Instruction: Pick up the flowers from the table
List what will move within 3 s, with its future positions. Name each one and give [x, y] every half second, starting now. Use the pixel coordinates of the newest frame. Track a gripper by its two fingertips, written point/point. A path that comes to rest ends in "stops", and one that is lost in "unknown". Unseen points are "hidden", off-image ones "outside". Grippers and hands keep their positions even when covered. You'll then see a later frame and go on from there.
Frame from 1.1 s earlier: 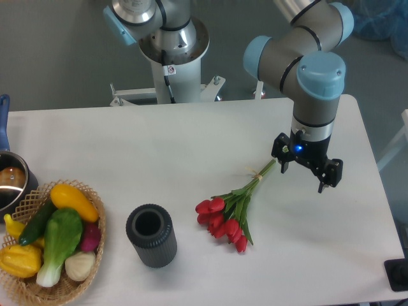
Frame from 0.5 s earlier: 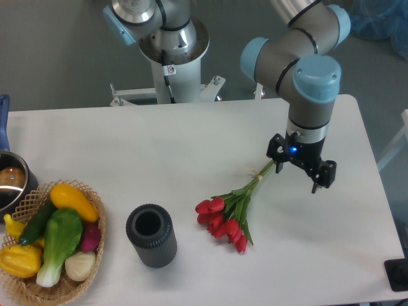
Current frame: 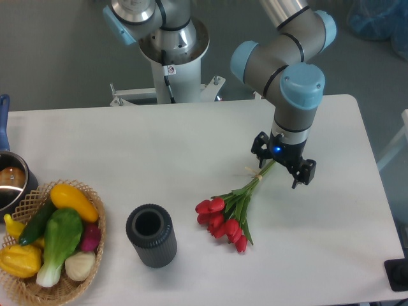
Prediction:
bouquet of red tulips: [235, 205] [235, 205] [235, 205] [235, 205] [239, 204] [249, 203] [258, 207]
gripper: [292, 185]/[262, 166] [284, 188]/[255, 169] [259, 203]/[232, 182] [245, 213]/[219, 193] [235, 204]/[235, 204] [249, 201]/[249, 201] [258, 204]/[258, 204]

